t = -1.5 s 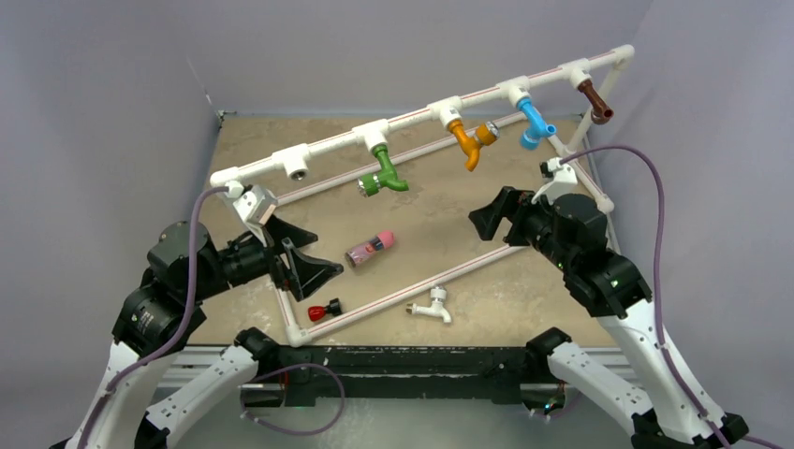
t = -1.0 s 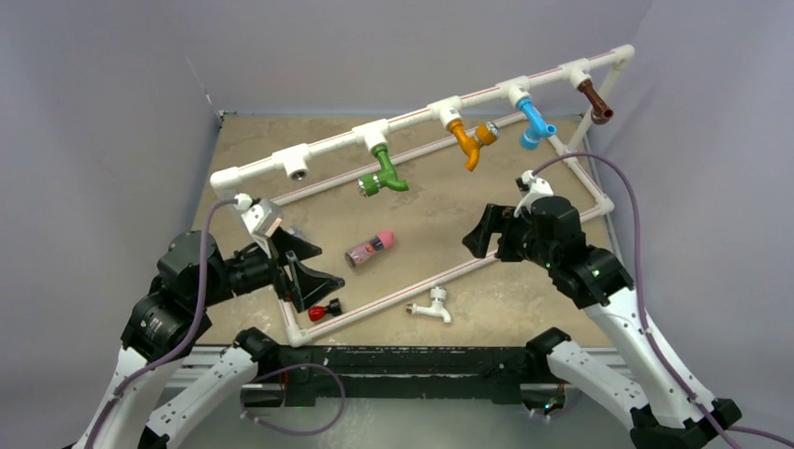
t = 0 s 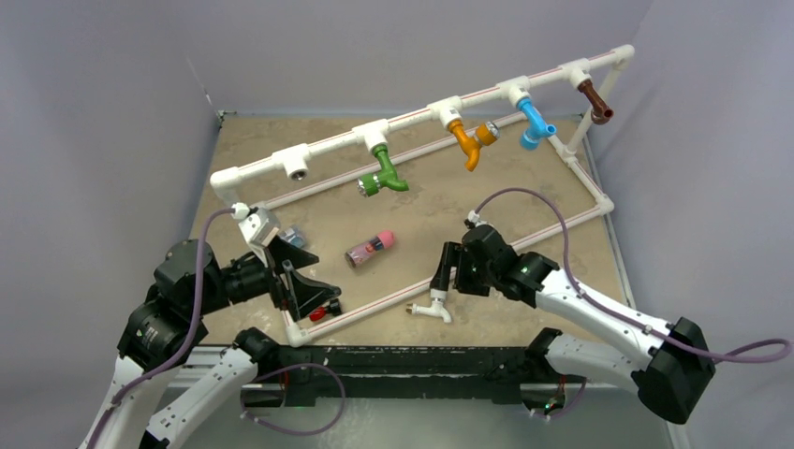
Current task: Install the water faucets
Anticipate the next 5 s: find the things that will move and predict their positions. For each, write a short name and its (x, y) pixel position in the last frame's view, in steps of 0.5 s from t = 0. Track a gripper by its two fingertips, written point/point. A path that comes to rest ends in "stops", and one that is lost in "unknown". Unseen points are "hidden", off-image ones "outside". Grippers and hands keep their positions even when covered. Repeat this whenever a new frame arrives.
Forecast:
white faucet with chrome knob: (433, 306) (433, 306) (433, 306) (432, 306) (434, 300) (412, 303) (384, 305) (361, 305) (355, 305) (356, 304) (362, 302)
robot's left gripper: (321, 257)/(340, 284) (319, 260)/(338, 288) (315, 263)/(335, 290) (314, 264)/(334, 291) (317, 267)/(335, 294) (326, 281)/(344, 299) (333, 307)/(349, 310) (338, 307)/(349, 306) (341, 307)/(348, 306) stops
robot's right gripper: (433, 285)/(458, 289) (425, 297)/(450, 301) (427, 299)/(451, 303) (434, 296)/(440, 298) (432, 290)/(443, 291) (410, 289)/(419, 288) (377, 291)/(387, 290) (359, 293)/(371, 292) (352, 289)/(364, 289) (351, 289)/(366, 289) (373, 299)/(396, 296)

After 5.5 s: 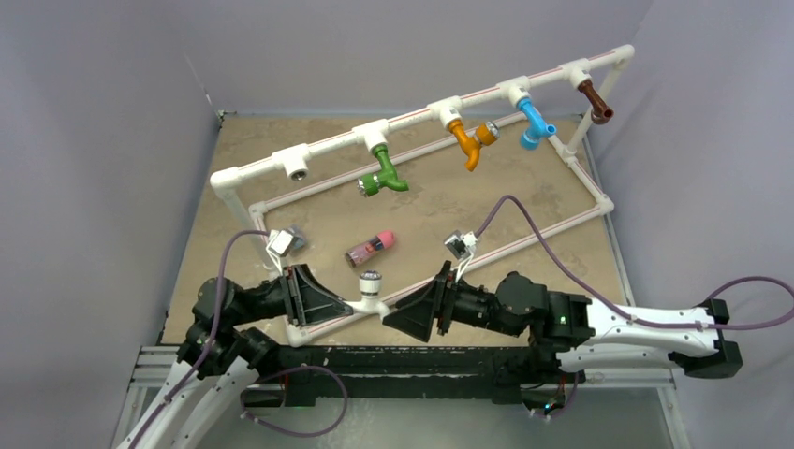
white faucet with chrome knob: (367, 298) (366, 298) (364, 300) (363, 299) (361, 295) (360, 295) (361, 291) (367, 282) (366, 264) (357, 245) (342, 232)
robot's left gripper: (353, 304)/(352, 305) (351, 303)/(348, 305) (348, 306)/(345, 308) (350, 304)/(347, 306) (349, 303)/(346, 305) (349, 303)/(345, 304) (351, 302)/(347, 304) (344, 293)/(345, 297) (302, 253)/(320, 262) (239, 172)/(245, 172) (239, 117)/(239, 117)
robot's right gripper: (384, 320)/(395, 306) (371, 325)/(377, 312) (368, 318)/(368, 317) (368, 315)/(370, 312) (365, 316)/(369, 308) (365, 311)/(365, 310) (365, 307)/(367, 304) (371, 299)/(373, 295) (374, 274)/(377, 271) (361, 263)/(365, 259) (344, 241)/(349, 236)

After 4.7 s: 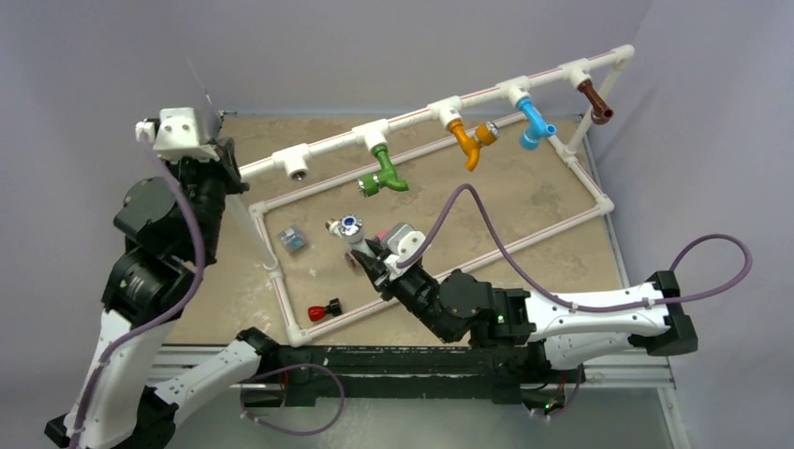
white faucet with chrome knob: (351, 236) (333, 229) (317, 220) (310, 206) (305, 201) (302, 202) (299, 199) (297, 192) (302, 186) (308, 186) (307, 191)
robot's left gripper: (230, 136)/(230, 136) (232, 114)/(232, 114) (228, 128)/(228, 128) (239, 129)/(239, 129) (239, 129)/(239, 129) (240, 129)/(240, 129) (241, 129)/(241, 129) (238, 129)/(238, 129) (238, 127)/(238, 127) (245, 130)/(245, 130) (248, 132)/(248, 132)
robot's right gripper: (355, 249)/(360, 245) (331, 239)/(336, 235) (321, 229)/(326, 225) (314, 215)/(320, 211) (311, 208)/(316, 205) (310, 208)/(315, 204) (309, 211)/(311, 207) (302, 205)/(306, 201) (305, 196)/(311, 193) (306, 200)/(312, 199) (301, 204)/(306, 203)

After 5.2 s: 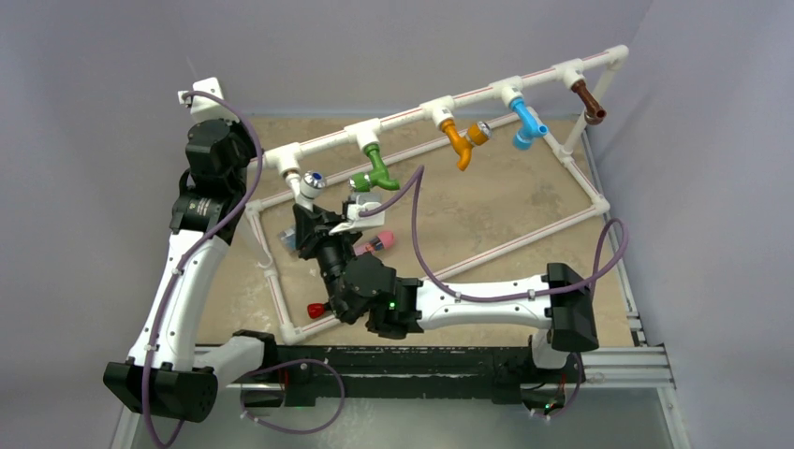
white faucet with chrome knob: (305, 192) (302, 194) (297, 197) (292, 201) (290, 203) (288, 204) (289, 202) (294, 194) (303, 197) (304, 198) (309, 204)

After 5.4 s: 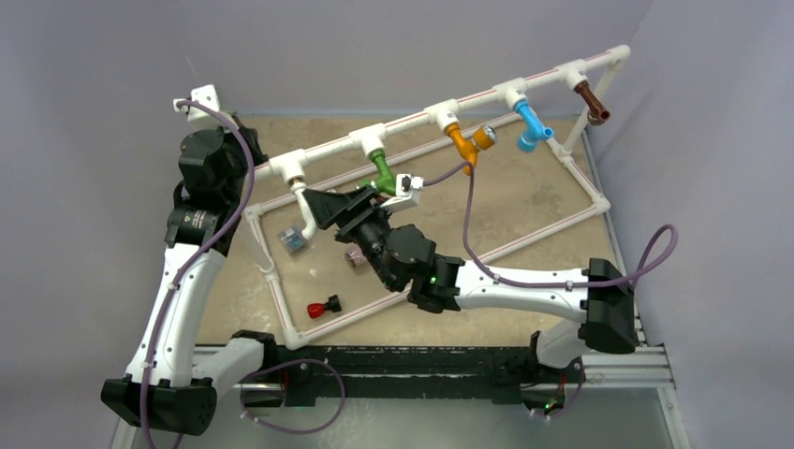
robot's right gripper: (308, 191)/(325, 198) (339, 204)/(361, 205) (356, 221)/(386, 195) (347, 256)/(357, 220) (338, 228)/(339, 211) (304, 232)/(298, 219) (306, 229)/(300, 213) (329, 231)/(325, 212) (312, 224)/(303, 208) (306, 205)/(304, 200) (303, 202)/(307, 195)

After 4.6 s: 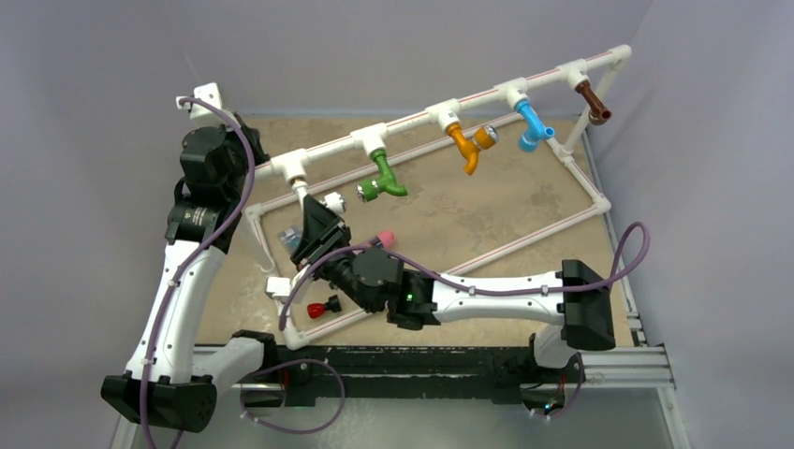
robot's right gripper: (306, 204)/(304, 199) (301, 201)/(306, 194) (303, 201)/(314, 196) (298, 193)/(306, 195) (298, 192)/(312, 196) (355, 163)/(368, 169) (385, 143)/(416, 128) (352, 189)/(377, 144) (335, 234)/(330, 206) (325, 243)/(311, 225) (309, 236)/(295, 221)

